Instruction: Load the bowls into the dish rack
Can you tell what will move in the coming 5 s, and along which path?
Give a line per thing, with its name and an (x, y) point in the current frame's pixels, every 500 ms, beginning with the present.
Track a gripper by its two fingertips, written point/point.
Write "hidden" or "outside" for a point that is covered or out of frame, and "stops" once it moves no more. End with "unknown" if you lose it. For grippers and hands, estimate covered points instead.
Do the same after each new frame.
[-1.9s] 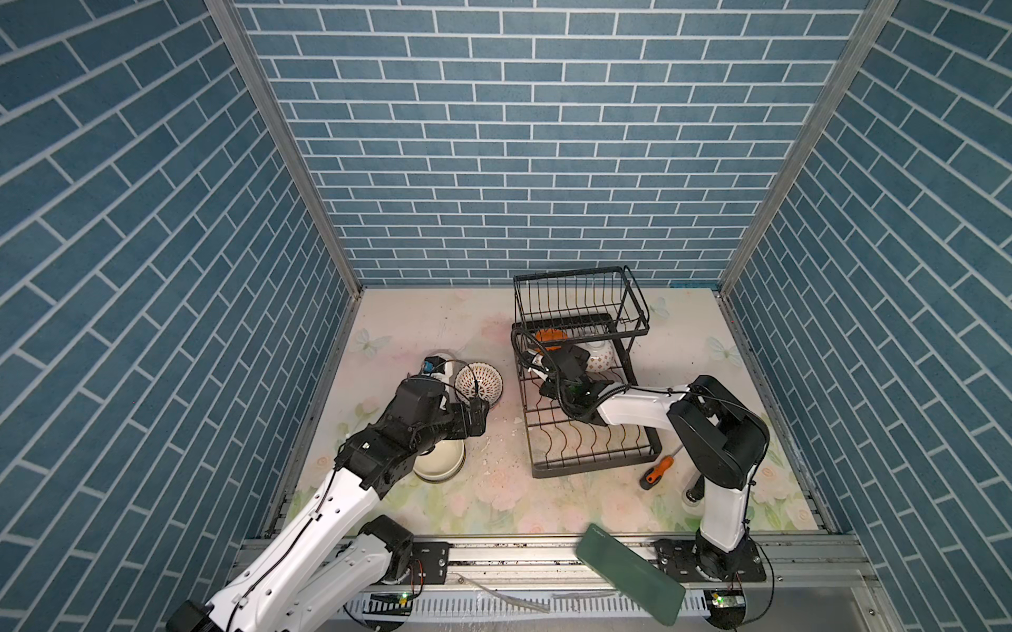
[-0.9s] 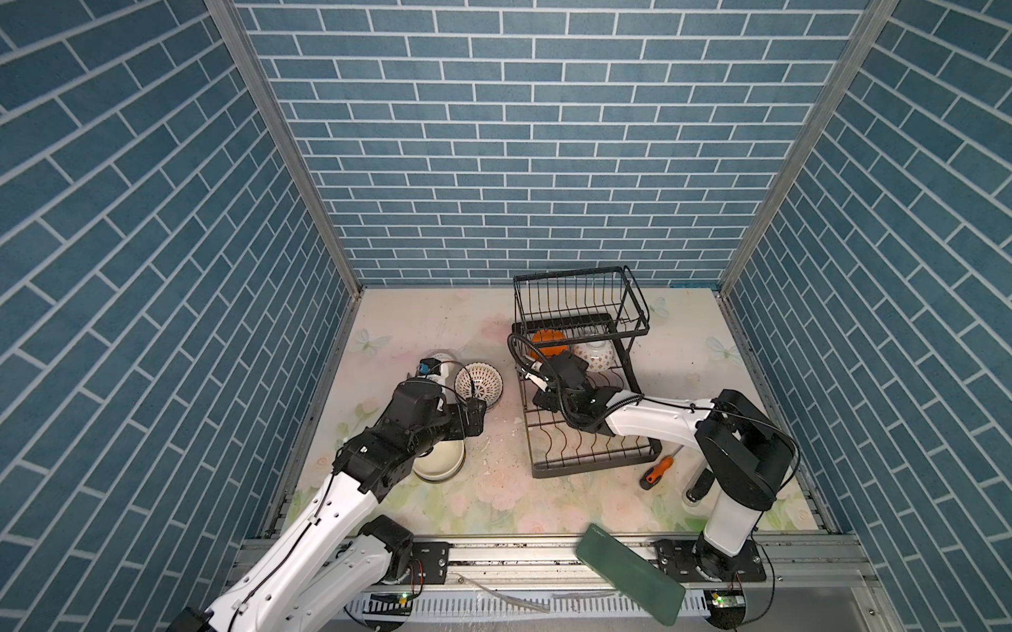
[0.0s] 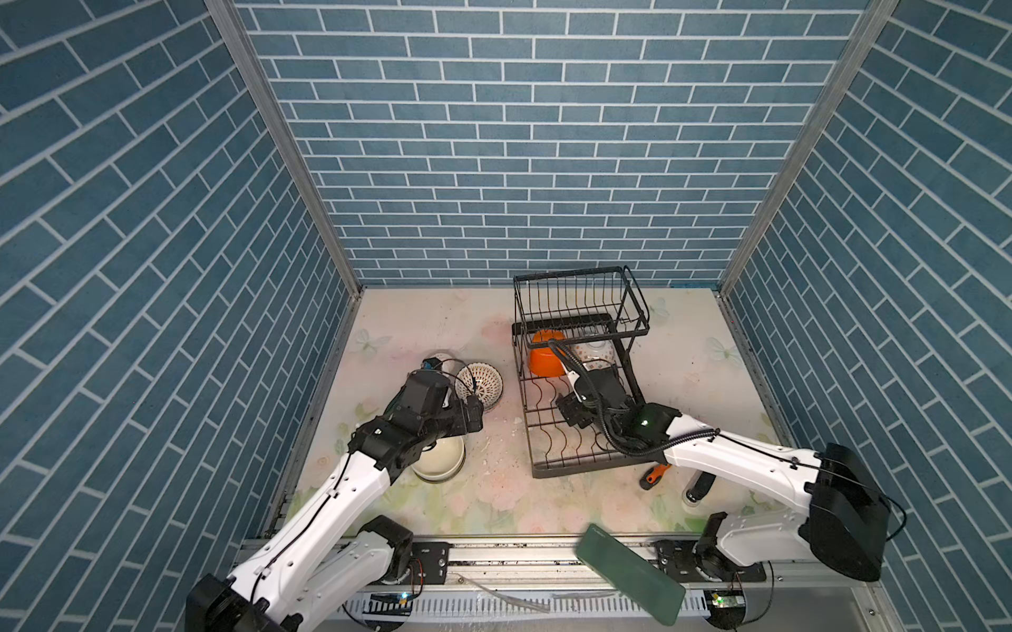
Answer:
robot's left gripper: (442, 413)/(482, 406) (435, 408)/(477, 401) (410, 426)/(453, 419) (408, 445)/(438, 439) (409, 451)/(434, 446) (405, 449)/(434, 441) (408, 455)/(432, 449) (410, 455)/(426, 450) (410, 451)/(421, 448) stops
robot's right gripper: (560, 395)/(593, 374) (562, 405)/(595, 389) (563, 410)/(594, 395) (561, 408)/(592, 394) (556, 409)/(587, 394) (554, 408)/(584, 393) (553, 408)/(583, 393) (551, 410)/(581, 395) stops

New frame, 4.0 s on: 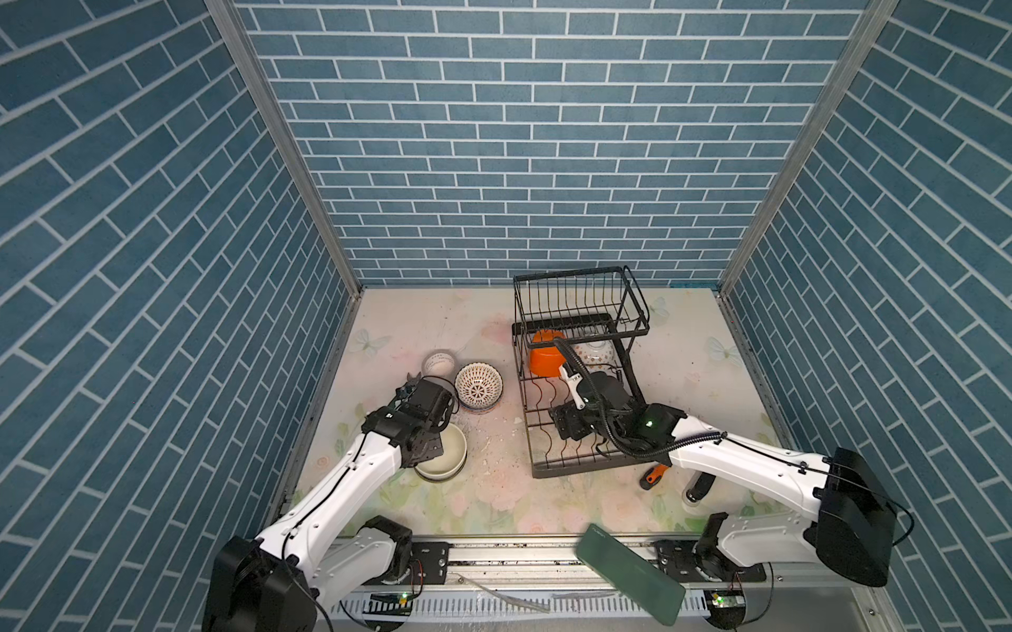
cream bowl: (441, 449) (443, 446) (445, 443) (447, 440) (450, 435) (458, 430) (489, 424) (516, 420) (521, 420) (526, 421) (529, 422)
robot's left gripper: (410, 451)/(421, 448) (412, 448)/(418, 447) (415, 447)/(419, 446) (419, 447)/(423, 446) (420, 439)/(424, 438) (427, 432)/(431, 431) (463, 421)/(467, 421) (497, 414)/(500, 414) (505, 414)/(509, 415) stops
robot's right gripper: (549, 412)/(579, 397) (548, 414)/(577, 399) (547, 415)/(576, 400) (546, 417)/(575, 401) (541, 414)/(570, 398) (523, 406)/(552, 388) (513, 407)/(542, 387) (526, 413)/(553, 394) (535, 409)/(555, 397) (540, 409)/(556, 400) (547, 406)/(554, 403)

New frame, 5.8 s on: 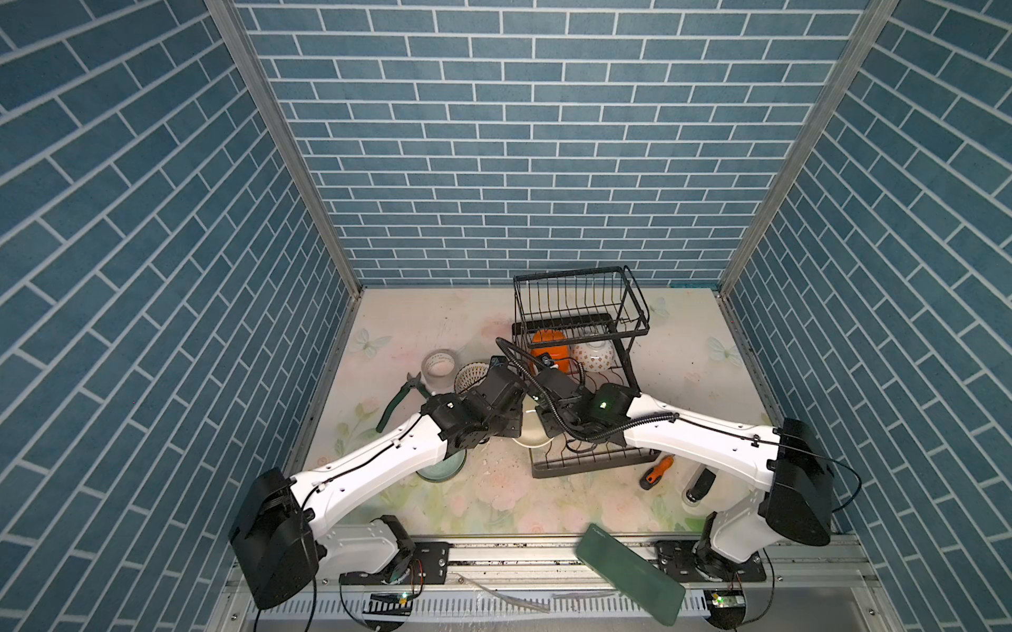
cream bowl: (533, 422) (544, 422) (562, 417) (577, 410) (584, 404) (590, 398) (594, 393) (597, 388) (599, 382) stops
robot's left gripper: (508, 413)/(513, 414) (497, 407)/(523, 408) (484, 409)/(526, 411) (482, 410)/(523, 411) (478, 411)/(519, 411) (479, 406)/(519, 406) (479, 405)/(519, 405) (479, 405)/(519, 405) (477, 406)/(517, 406) stops
robot's right gripper: (550, 405)/(553, 403) (560, 407)/(563, 406) (583, 397)/(587, 395) (610, 393)/(613, 392) (620, 387)/(623, 385) (621, 383)/(624, 381) (625, 381)/(628, 380) (626, 375)/(629, 374) (618, 361)/(620, 359) (612, 350)/(614, 349) (618, 355)/(620, 354)

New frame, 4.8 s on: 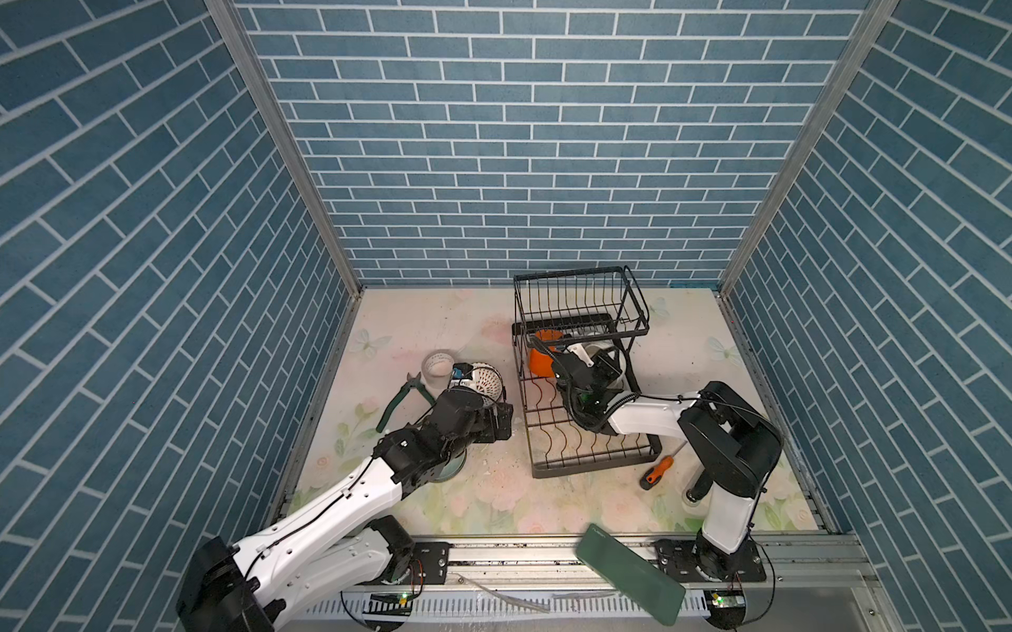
robot's left gripper: (472, 409)/(512, 408) (471, 409)/(511, 408) (470, 409)/(510, 407) (470, 412)/(509, 410) (469, 412)/(508, 410) (468, 412)/(508, 410) (468, 412)/(507, 410) (467, 413)/(506, 410) (465, 413)/(505, 410) (464, 415)/(504, 412) (450, 416)/(491, 411)
robot's right gripper: (615, 349)/(617, 348) (624, 361)/(626, 360) (622, 358)/(624, 356) (621, 357)/(623, 356) (616, 361)/(617, 359) (612, 359)/(613, 357) (605, 359)/(605, 357) (597, 367)/(601, 360) (587, 379)/(603, 359) (581, 378)/(607, 357) (577, 386)/(608, 366)

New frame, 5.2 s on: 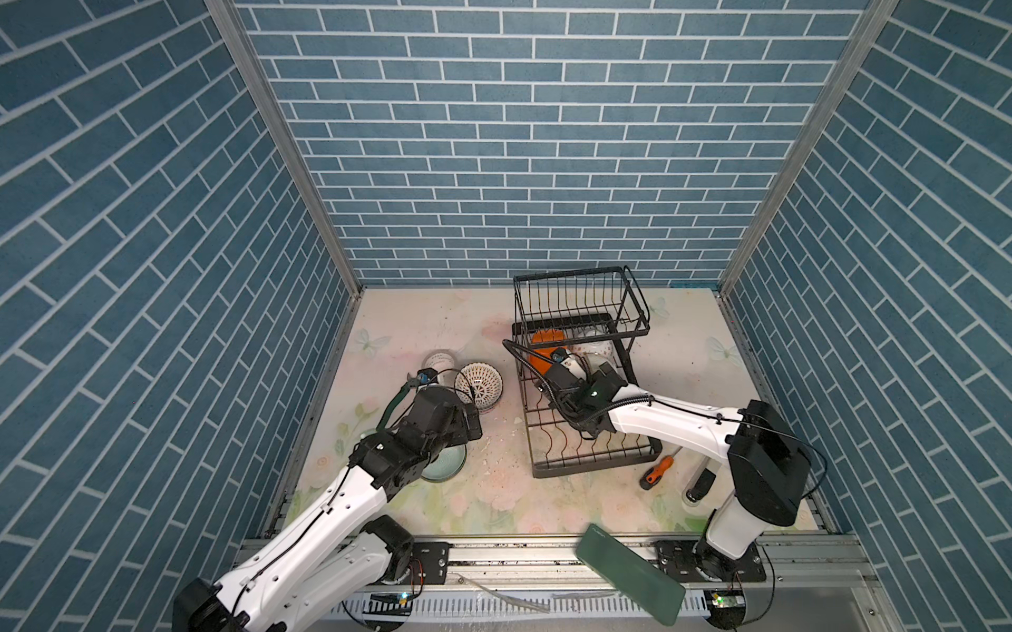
pale green bowl: (440, 457) (440, 457) (440, 457) (441, 456) (448, 452) (464, 445) (471, 440) stops
robot's left gripper: (436, 420)/(477, 411) (411, 438)/(453, 421) (405, 453)/(441, 438) (410, 469)/(440, 456) (428, 468)/(449, 458) (446, 459)/(465, 450) (454, 452)/(477, 442) (444, 442)/(471, 433) (440, 444)/(460, 439) (443, 441)/(456, 438) (447, 439)/(452, 438)
robot's right gripper: (577, 392)/(609, 371) (567, 396)/(602, 376) (554, 407)/(586, 386) (552, 408)/(584, 386) stops

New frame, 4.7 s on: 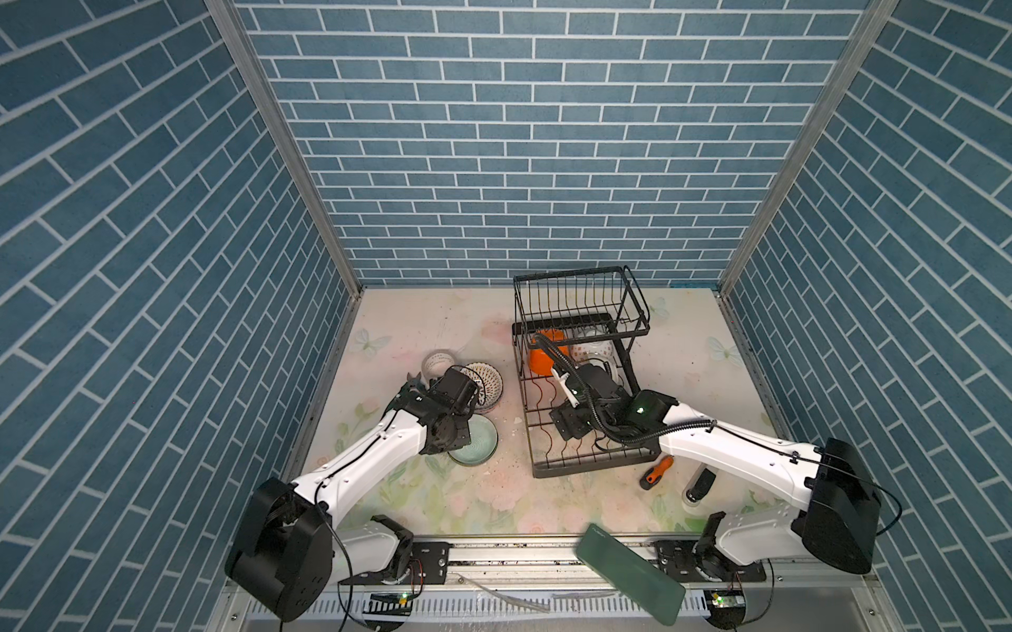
pale green bowl: (471, 439) (476, 436) (477, 435) (478, 434) (478, 433) (479, 433) (477, 433) (476, 434) (479, 432) (492, 422) (527, 406)
robot's left gripper: (445, 441)/(455, 439) (449, 438)/(453, 437) (453, 435)/(456, 434) (453, 435)/(455, 435) (452, 431)/(455, 431) (452, 431)/(455, 431) (452, 431)/(455, 431) (452, 432)/(454, 431) (441, 429)/(465, 426) (435, 417)/(476, 412) (459, 406)/(495, 405)
robot's right gripper: (552, 415)/(582, 394) (552, 415)/(582, 394) (552, 415)/(582, 394) (546, 418)/(574, 398) (528, 417)/(553, 398) (497, 422)/(516, 406) (489, 424)/(498, 417) (491, 420)/(492, 419) (489, 423)/(491, 422) (506, 405)/(508, 404) (549, 387)/(551, 386)

